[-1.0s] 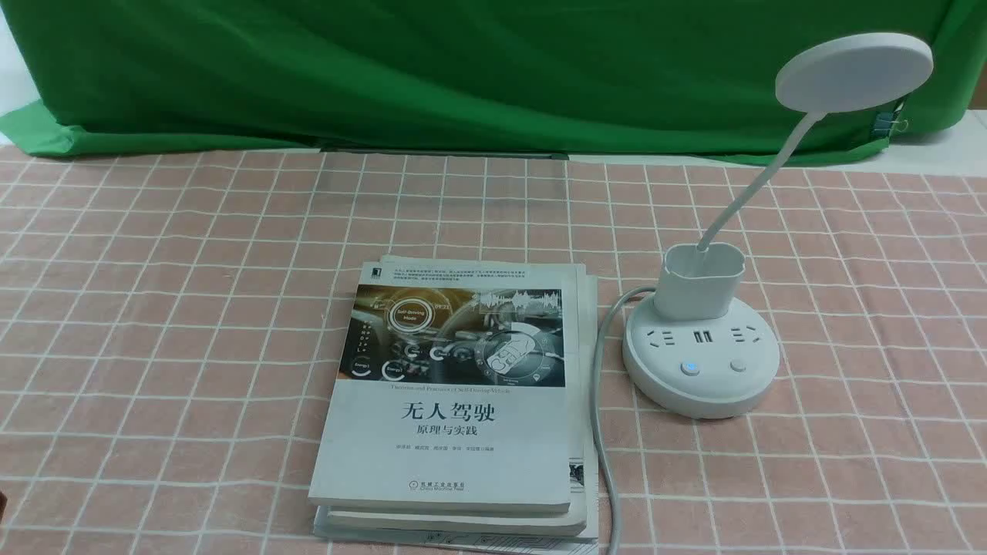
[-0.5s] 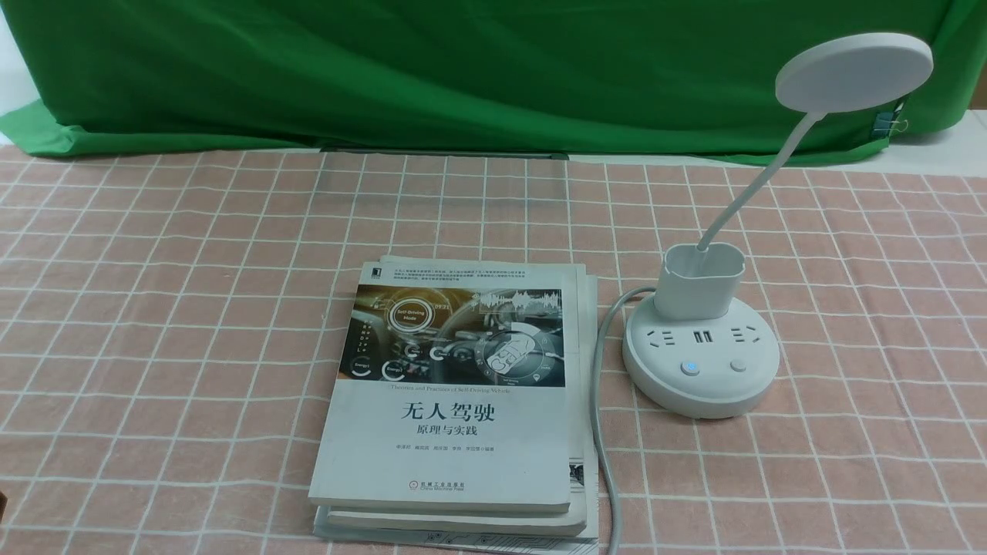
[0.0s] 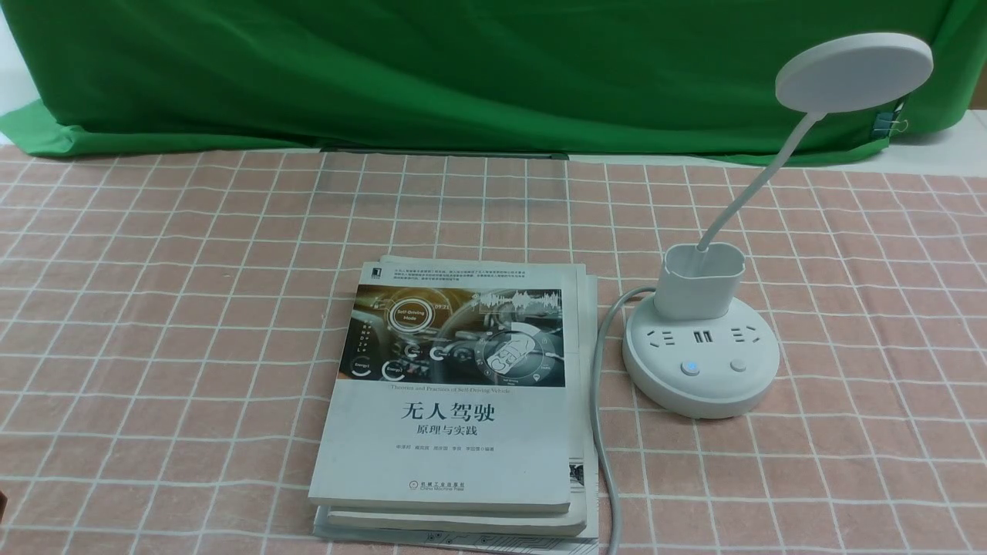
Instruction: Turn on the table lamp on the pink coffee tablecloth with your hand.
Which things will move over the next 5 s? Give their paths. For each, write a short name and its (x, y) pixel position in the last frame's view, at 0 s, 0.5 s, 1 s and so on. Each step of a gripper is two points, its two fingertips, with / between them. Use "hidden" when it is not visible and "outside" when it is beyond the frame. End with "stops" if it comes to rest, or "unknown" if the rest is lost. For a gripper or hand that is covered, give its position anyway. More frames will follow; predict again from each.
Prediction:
robot's right gripper: outside outside outside outside outside outside (797, 380)/(801, 379) (737, 349)/(740, 349) (736, 352)/(739, 351) (737, 347)/(741, 347) (782, 323)/(786, 322)

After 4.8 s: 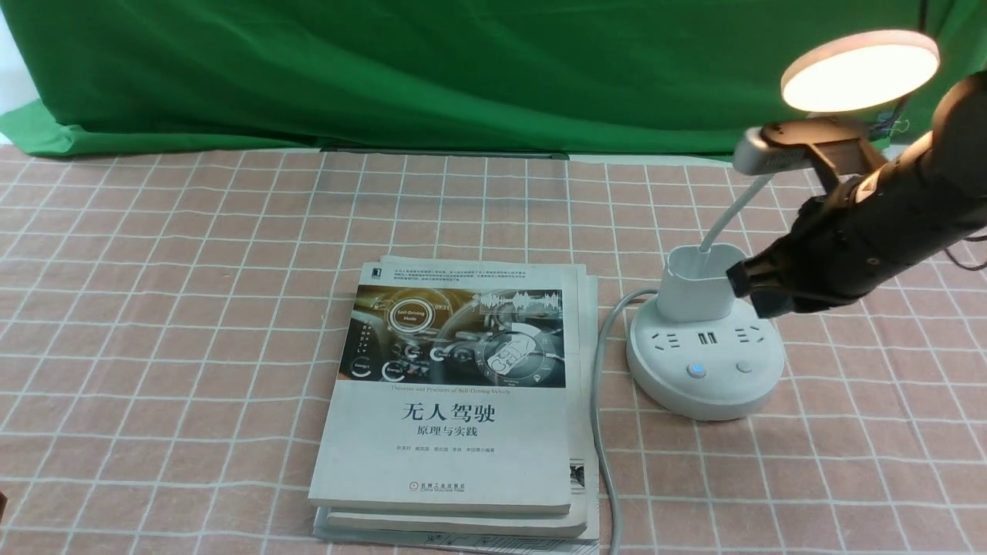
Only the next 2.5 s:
robot's right gripper: (763, 303)/(766, 302) (829, 385)/(833, 384) (977, 425)/(982, 425) outside outside outside

